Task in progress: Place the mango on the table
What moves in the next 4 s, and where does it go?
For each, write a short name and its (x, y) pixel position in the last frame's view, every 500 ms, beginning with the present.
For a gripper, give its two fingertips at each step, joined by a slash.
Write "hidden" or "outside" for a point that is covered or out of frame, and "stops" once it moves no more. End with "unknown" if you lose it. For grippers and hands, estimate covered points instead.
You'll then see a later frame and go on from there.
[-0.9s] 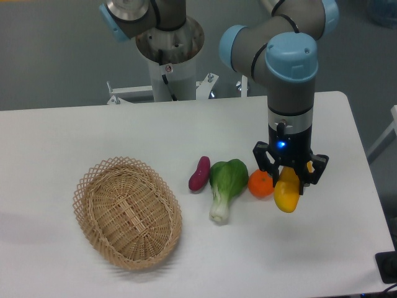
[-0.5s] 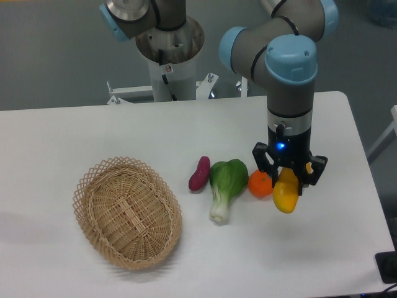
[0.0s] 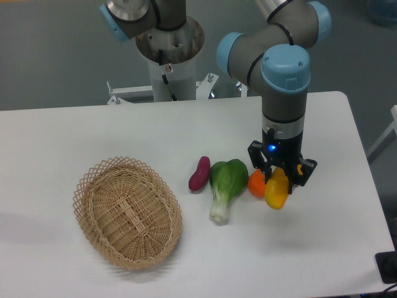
yellow mango: (277, 188) (276, 170) (285, 155) (282, 148) (273, 150) (268, 154) stops
gripper: (290, 190)/(271, 183) (285, 173)/(272, 162) (289, 159)/(280, 147) (280, 155)/(273, 142) (271, 154)/(264, 141) (278, 158)/(263, 134) (291, 156)/(272, 133) (308, 159)/(281, 140) (327, 151)/(296, 133)

